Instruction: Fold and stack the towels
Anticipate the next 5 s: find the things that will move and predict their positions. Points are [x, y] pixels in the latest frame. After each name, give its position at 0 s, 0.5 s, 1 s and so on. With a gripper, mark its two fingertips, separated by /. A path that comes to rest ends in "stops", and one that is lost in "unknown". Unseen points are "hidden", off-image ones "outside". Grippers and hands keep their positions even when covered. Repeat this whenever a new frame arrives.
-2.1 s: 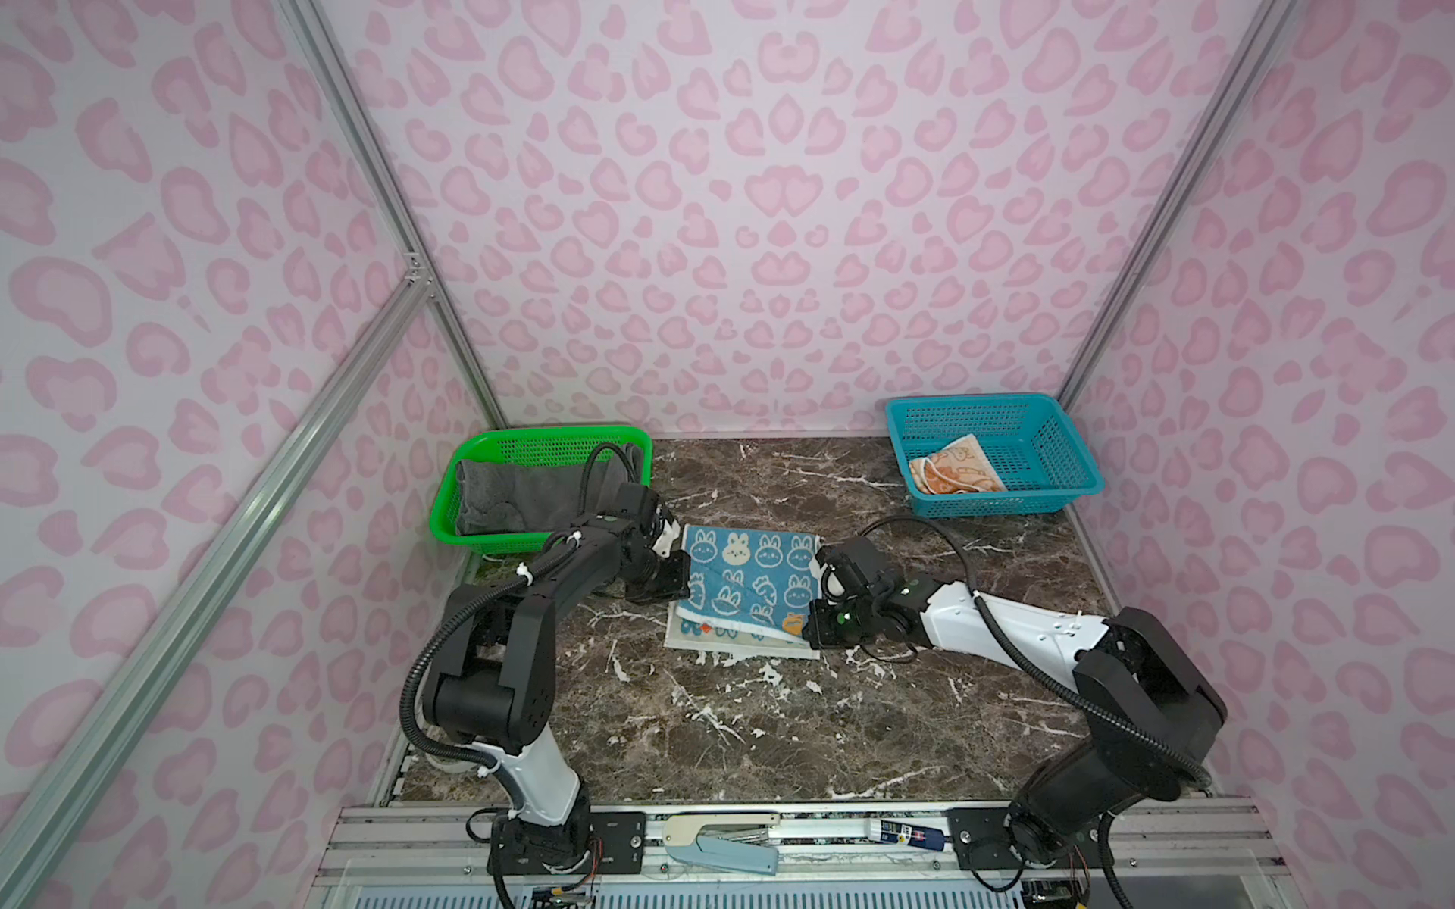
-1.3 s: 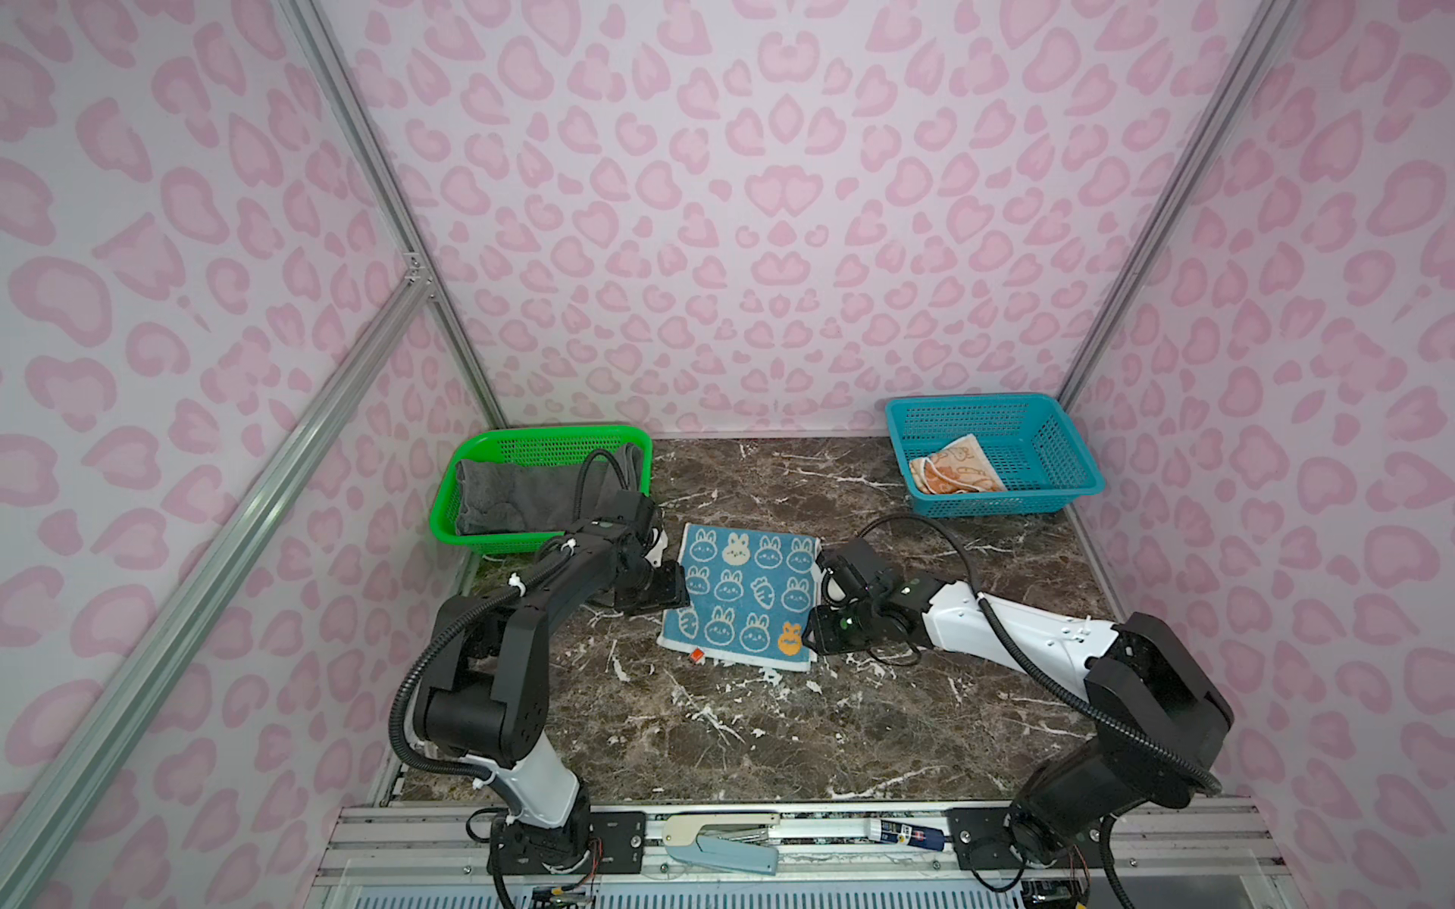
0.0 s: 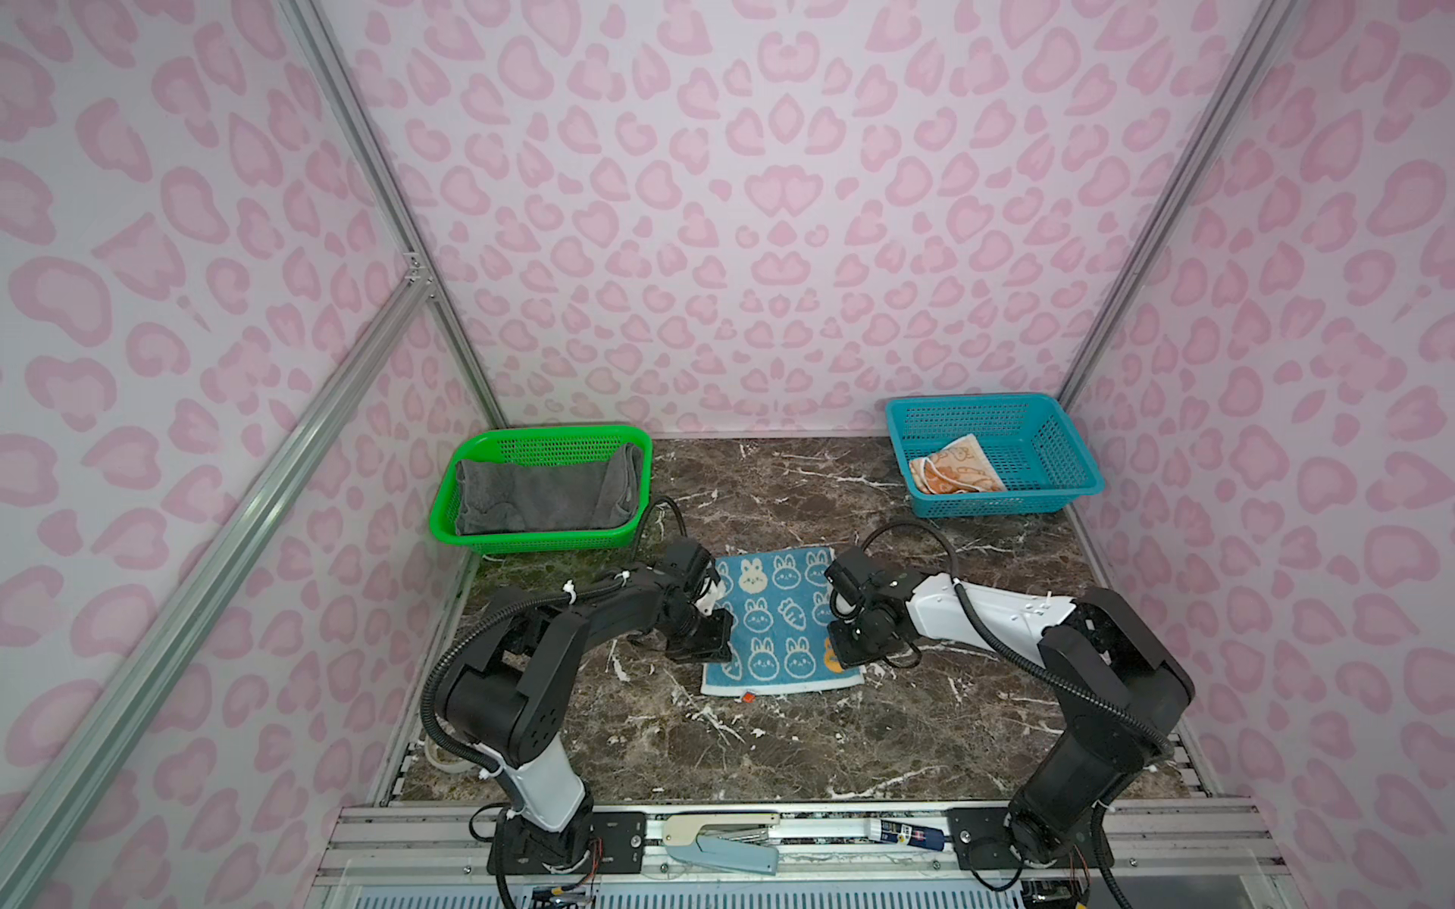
robot's left gripper: [729, 653]/[729, 653] [713, 587]/[738, 584] [695, 557]/[723, 551] [694, 559]/[715, 554] [702, 555]/[706, 554] [706, 553]/[706, 553] [710, 545]/[710, 545] [711, 536]/[711, 536] [705, 575]/[705, 575] [706, 610]/[706, 610] [707, 625]/[707, 625]
robot's right gripper: [845, 656]/[850, 655] [845, 594]/[858, 592] [827, 549]/[844, 549] [821, 552]/[834, 552] [826, 554]/[830, 554] [826, 542]/[831, 542] [829, 540]/[830, 540] [842, 546]/[843, 546] [852, 584]/[853, 584] [857, 629]/[859, 629] [860, 652]/[862, 651]

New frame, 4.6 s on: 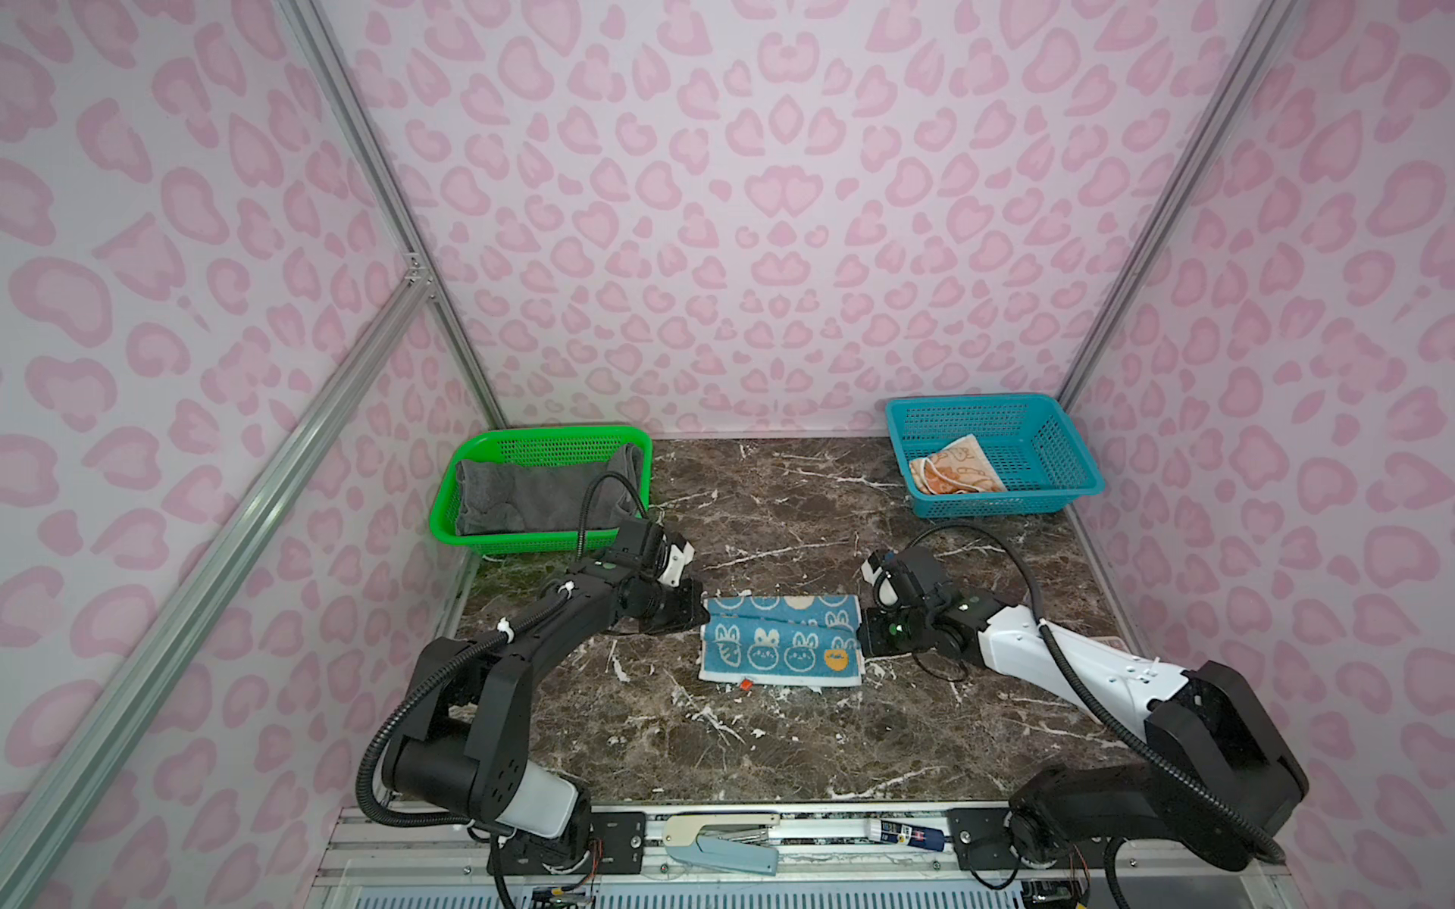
blue rabbit-print towel: [780, 641] [778, 642] [778, 643] [778, 643] [778, 643] [780, 643] [783, 642] [786, 641] [748, 595] [685, 519] [618, 469]
robot's left gripper: [707, 614]/[707, 614] [706, 632]/[706, 632] [689, 650]/[703, 647] [667, 618]/[703, 611] [617, 613]/[662, 588] [628, 633]/[669, 604] [692, 638]/[726, 609] [730, 633]/[742, 621] [744, 574]/[745, 573] [692, 476]/[693, 476] [579, 431]/[580, 431]
robot's right gripper: [859, 635]/[860, 635] [860, 657]/[861, 657] [859, 662]/[876, 659] [795, 673]/[820, 645] [747, 686]/[763, 650] [750, 657]/[752, 654] [756, 652]/[757, 650] [755, 650]/[757, 648] [756, 639]/[788, 602] [772, 620]/[817, 582] [768, 619]/[812, 581]

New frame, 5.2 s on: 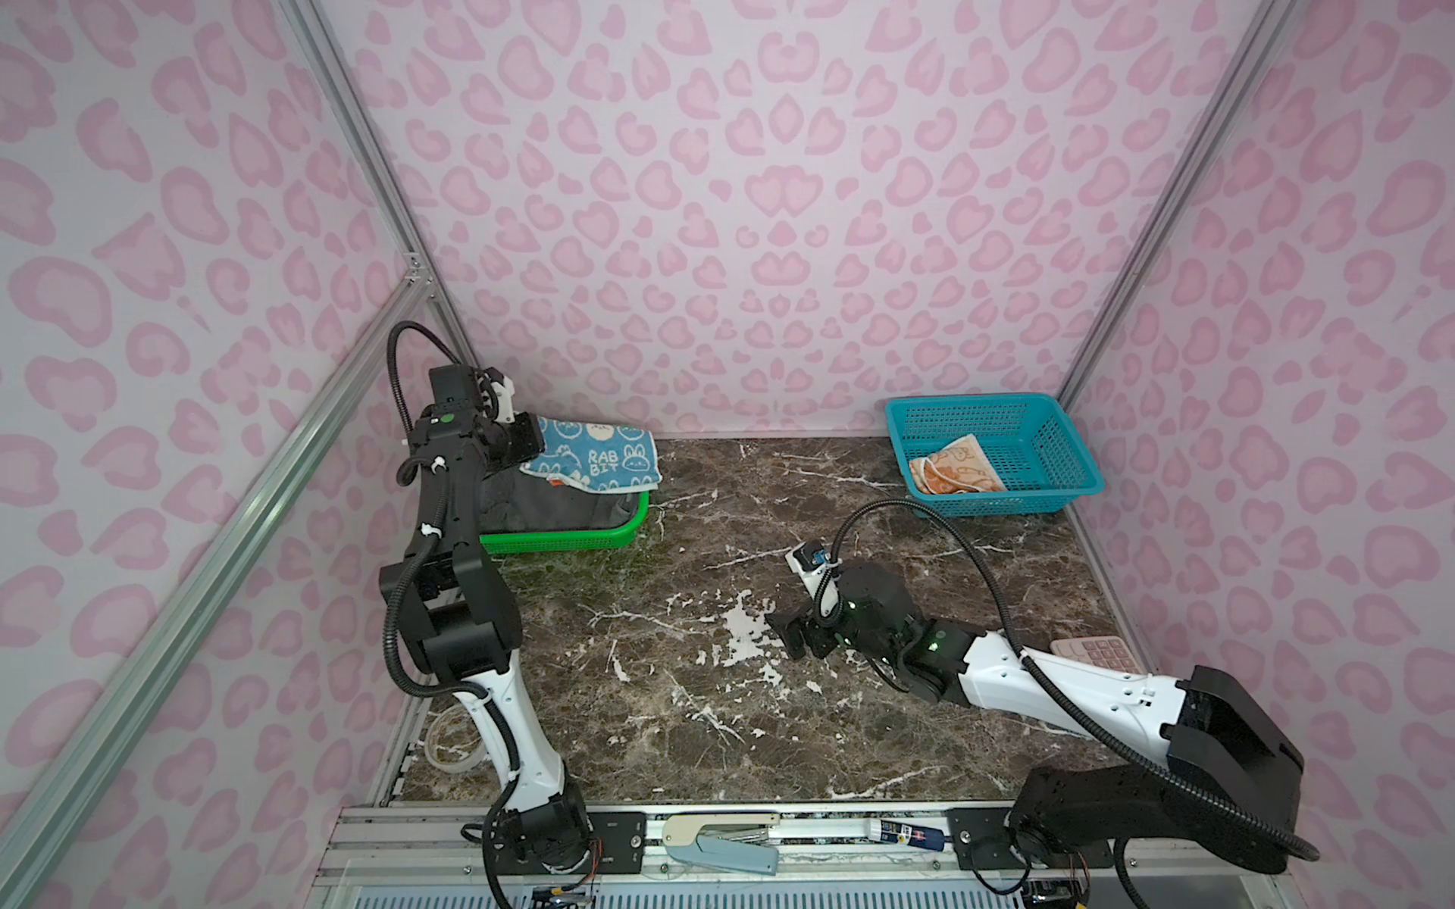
blue rabbit-print towel: [591, 457] [568, 485] stops
orange rabbit-print towel: [957, 468] [957, 468] [957, 468] [957, 468] hidden [957, 468] [957, 468] [900, 501] [843, 535] [802, 567] [818, 591]
robot's left gripper: [541, 440]/[542, 440] [508, 472]/[532, 462] [504, 461]/[550, 442] [553, 484]/[600, 470] [612, 518]/[663, 512] [635, 569]/[685, 563] [643, 569]/[693, 563] [654, 551]/[703, 546] [659, 534]/[708, 531] [655, 538]/[705, 536] [682, 564]/[729, 560]
robot's right gripper: [767, 617]/[811, 580] [758, 615]/[802, 578] [759, 612]/[803, 575] [799, 563]/[849, 536] [904, 480]/[958, 477] [920, 458]/[955, 463] [928, 472]/[929, 472] [954, 414]/[955, 414] [875, 366]/[876, 366] [877, 505]/[885, 506] [875, 527]/[899, 529]

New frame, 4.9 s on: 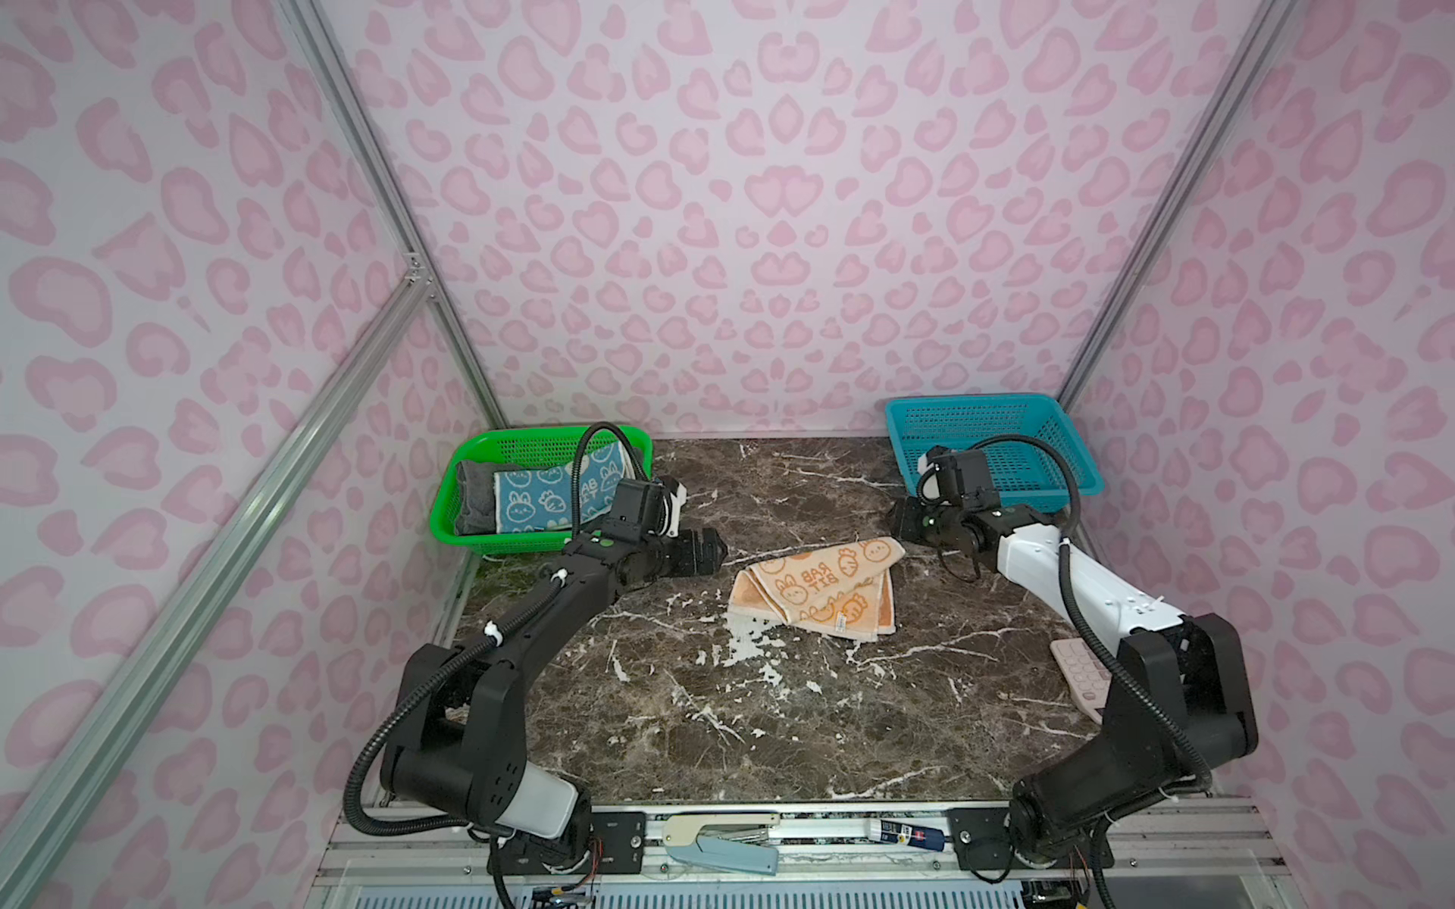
orange rabbit-print towel: [818, 591] [818, 591] [818, 591] [811, 583] [803, 575] [775, 554] [807, 554] [799, 560] [790, 566] stops
robot's left gripper: [677, 552]/[723, 549] [713, 607]/[752, 606] [732, 597]/[756, 597] [738, 607]/[738, 607] [769, 531]/[769, 531] [825, 505]/[825, 505] [798, 482]/[798, 482] [750, 559]/[750, 559] [739, 572]/[739, 572] stops
robot's right gripper: [885, 518]/[910, 523] [860, 600]/[884, 600] [853, 628]/[878, 630] [849, 637]/[877, 639] [852, 620]/[873, 622] [863, 614]/[888, 616] [872, 605]/[899, 607] [843, 610]/[872, 613] [825, 575]/[853, 582] [824, 569]/[844, 575] [826, 562]/[837, 565]

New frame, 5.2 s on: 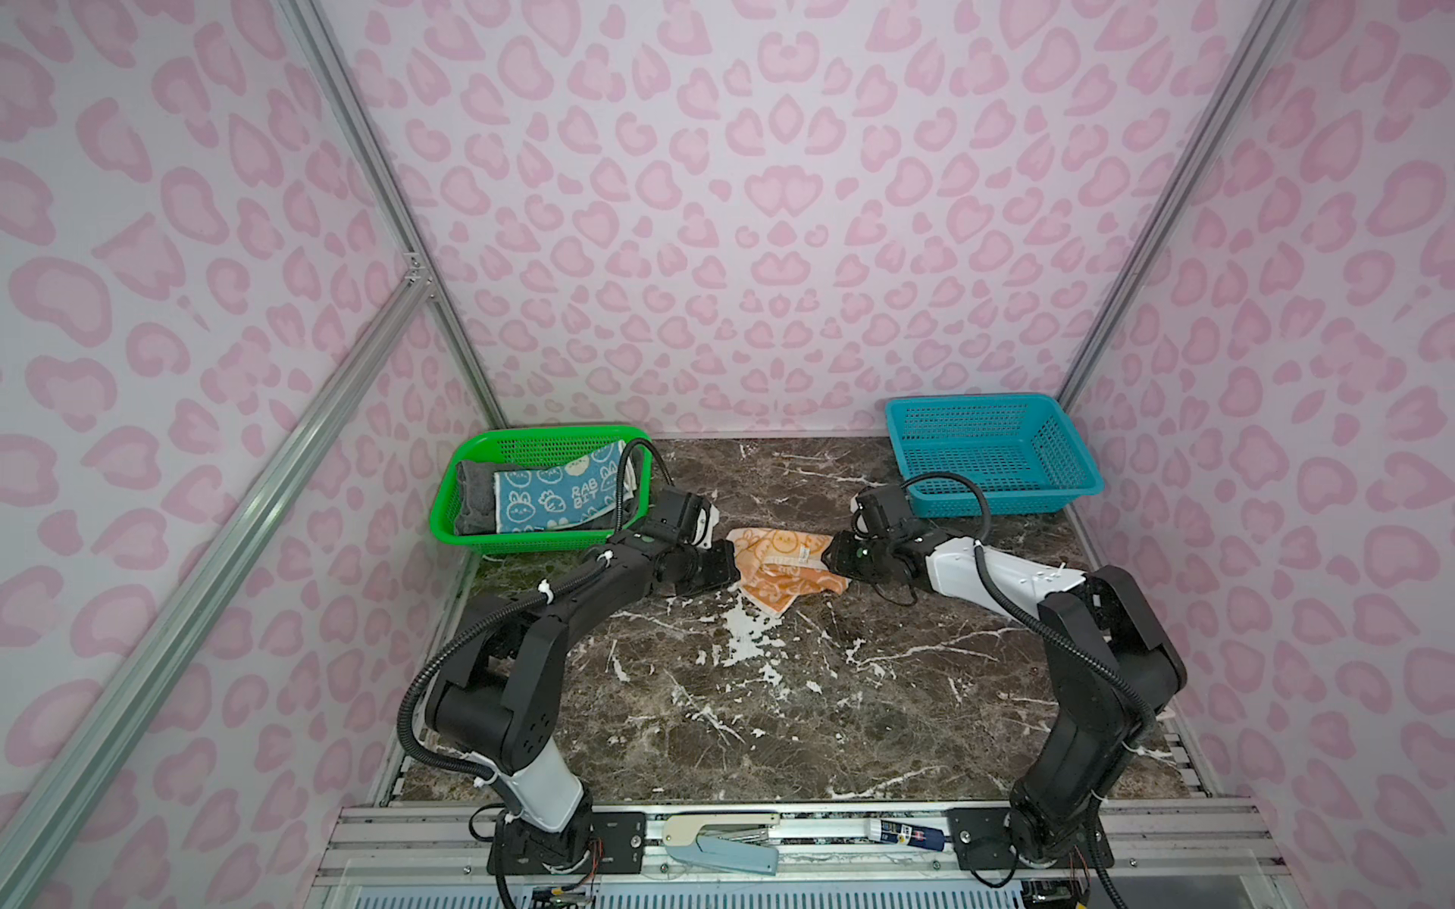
orange rabbit-print towel: [787, 568] [787, 568] [787, 566] [793, 546] [804, 511] [814, 544] [808, 570] [800, 583] [799, 597] stops
robot's left gripper: [738, 572]/[738, 572] [738, 572]/[738, 572] [739, 572]/[739, 572] [745, 548]/[745, 548] [738, 454]/[738, 454] [705, 483]/[705, 483] [734, 467]/[734, 467] [741, 485]/[741, 485] [734, 554]/[734, 554] [732, 604]/[732, 604] [728, 622]/[728, 622]
robot's right gripper: [822, 558]/[840, 563] [825, 563]/[841, 568] [826, 559]/[830, 560] [844, 523]/[845, 523] [900, 443]/[902, 442] [953, 441]/[955, 440] [903, 450]/[904, 450] [876, 496]/[877, 496] [875, 566]/[876, 566] [877, 612]/[878, 613] [870, 646]/[871, 647]

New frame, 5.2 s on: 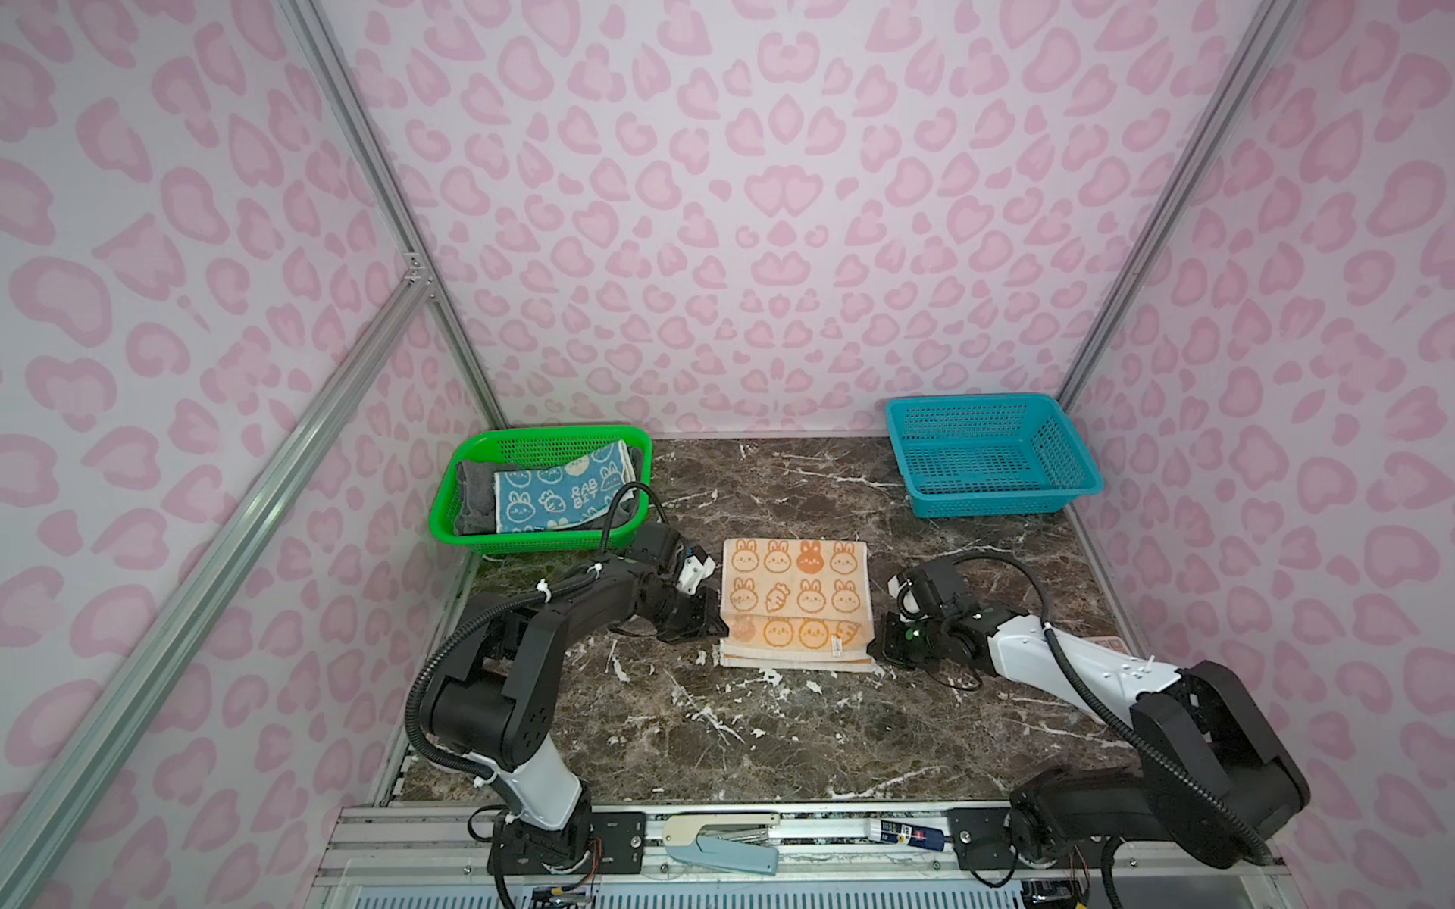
robot's left gripper: [727, 630]/[727, 630] [711, 637]/[729, 633] [705, 560]/[738, 558] [713, 534]/[740, 531] [719, 536]/[738, 532] [727, 540]/[739, 538] [733, 540]/[733, 540] [735, 522]/[735, 522] [730, 551]/[730, 551] [732, 584]/[732, 584] [730, 622]/[731, 622]
robot's right gripper: [868, 651]/[869, 651] [873, 649]/[881, 652] [872, 585]/[896, 589] [857, 549]/[877, 552] [850, 546]/[871, 550] [853, 545]/[862, 547] [856, 541]/[857, 542] [859, 533]/[860, 533] [867, 562]/[869, 562] [869, 606]/[870, 605] [870, 634]/[890, 633]

